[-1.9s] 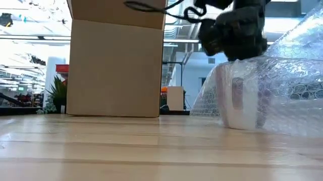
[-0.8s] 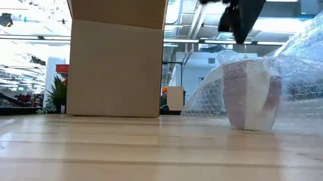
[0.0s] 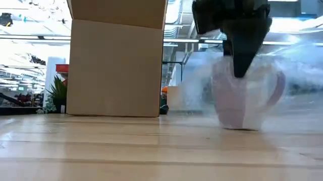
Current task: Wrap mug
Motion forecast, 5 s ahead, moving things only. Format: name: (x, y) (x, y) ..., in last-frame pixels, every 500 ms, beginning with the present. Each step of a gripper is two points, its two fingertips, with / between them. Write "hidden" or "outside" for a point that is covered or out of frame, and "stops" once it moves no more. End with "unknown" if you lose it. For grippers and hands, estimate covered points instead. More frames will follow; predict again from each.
pink and cream mug: (247, 93) (272, 70) (269, 61) (269, 72) (269, 82) (270, 88) stops
clear bubble wrap sheet: (260, 86) (247, 78) (250, 80) (249, 83) (249, 85) (248, 86) (248, 86) (248, 86) (249, 86) (250, 86) (249, 82)
right black gripper: (239, 77)/(234, 71) (282, 24)/(267, 29) (265, 34)/(256, 34) outside outside outside (245, 58)/(237, 55) (246, 32)/(249, 30) (253, 43)/(253, 40) (261, 64)/(255, 61) (233, 34)/(237, 32)

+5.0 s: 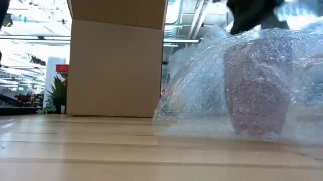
pink and cream mug: (267, 88) (267, 88) (277, 85) (262, 87) (262, 87) (262, 87) (262, 87) (262, 87) (263, 89) (264, 92) (264, 93)
clear bubble wrap sheet: (249, 82) (245, 70) (242, 69) (240, 69) (239, 69) (239, 69) (239, 69) (239, 69) (247, 71) (264, 75) (259, 69)
left black gripper: outside outside outside outside outside outside outside outside (286, 55)/(296, 49) (270, 67)/(278, 64) outside

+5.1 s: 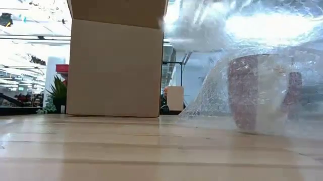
pink and cream mug: (264, 93) (263, 93) (263, 93) (263, 93) (262, 93) (258, 94) (251, 94) (245, 94) (245, 94) (242, 94) (237, 95)
clear bubble wrap sheet: (257, 68) (257, 75) (259, 81) (260, 86) (260, 86) (262, 83) (259, 84) (256, 85) (257, 85) (257, 85) (255, 84)
right black gripper: outside (275, 28)/(267, 25) outside outside (256, 45)/(252, 43) (260, 68)/(251, 65) (247, 66)/(239, 63) (237, 55)/(231, 52) (238, 25)/(233, 23) (246, 73)/(236, 71) (237, 69)/(229, 66)

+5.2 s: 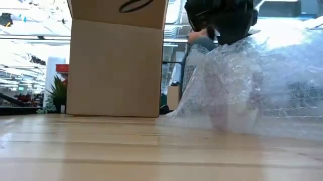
pink and cream mug: (235, 95) (235, 95) (235, 95) (233, 94) (228, 94) (225, 94) (225, 94) (228, 93) (236, 93) (239, 93) (239, 93)
clear bubble wrap sheet: (253, 84) (253, 84) (253, 84) (253, 83) (253, 82) (253, 82) (250, 73) (245, 71) (242, 70) (245, 70) (248, 70)
left black gripper: outside outside outside (234, 42)/(239, 38) (240, 82)/(244, 79) (237, 85)/(242, 82) (236, 85)/(241, 81) (239, 76)/(244, 72) (240, 58)/(245, 54) outside outside
right black gripper: (232, 62)/(226, 59) outside outside outside outside outside outside outside (288, 44)/(282, 40) (288, 53)/(282, 49) (292, 55)/(285, 51)

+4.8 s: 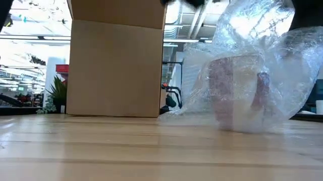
pink and cream mug: (239, 93) (238, 93) (235, 93) (225, 94) (224, 96) (226, 99) (221, 97) (225, 97) (225, 97) (216, 97) (223, 97)
clear bubble wrap sheet: (247, 70) (248, 70) (247, 74) (233, 74) (229, 77) (229, 81) (223, 83) (222, 85) (227, 85) (221, 85) (231, 85)
left black gripper: outside outside (232, 58)/(238, 54) (242, 68)/(247, 64) (236, 69)/(241, 65) (221, 62)/(225, 58) (202, 65)/(211, 57) (208, 65)/(218, 58) (209, 67)/(218, 60) (201, 72)/(212, 64) (209, 69)/(218, 62)
right black gripper: (292, 55)/(285, 51) (293, 55)/(286, 51) (288, 53)/(282, 49) (252, 36)/(248, 32) (242, 47)/(238, 43) (253, 59)/(248, 55) (247, 59)/(243, 55) (248, 57)/(244, 53) (246, 23)/(242, 19) (232, 43)/(228, 39) (239, 41)/(235, 33)

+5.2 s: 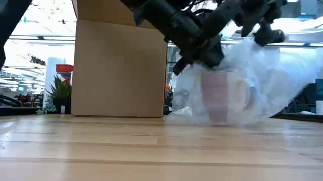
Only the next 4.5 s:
clear bubble wrap sheet: (237, 85) (237, 87) (235, 89) (226, 92) hidden hidden hidden hidden hidden hidden
open cardboard box: (120, 60) (120, 60) (120, 60) (120, 60) (120, 60) (120, 60) (120, 60) (121, 59) (163, 55) (197, 54)
left black gripper: (213, 67)/(222, 60) (225, 48)/(229, 45) outside outside outside outside outside outside outside outside
right black gripper: (244, 36)/(239, 26) (238, 46)/(234, 33) (248, 68)/(226, 64) (239, 89)/(219, 85) outside outside outside (163, 24)/(157, 21) outside outside

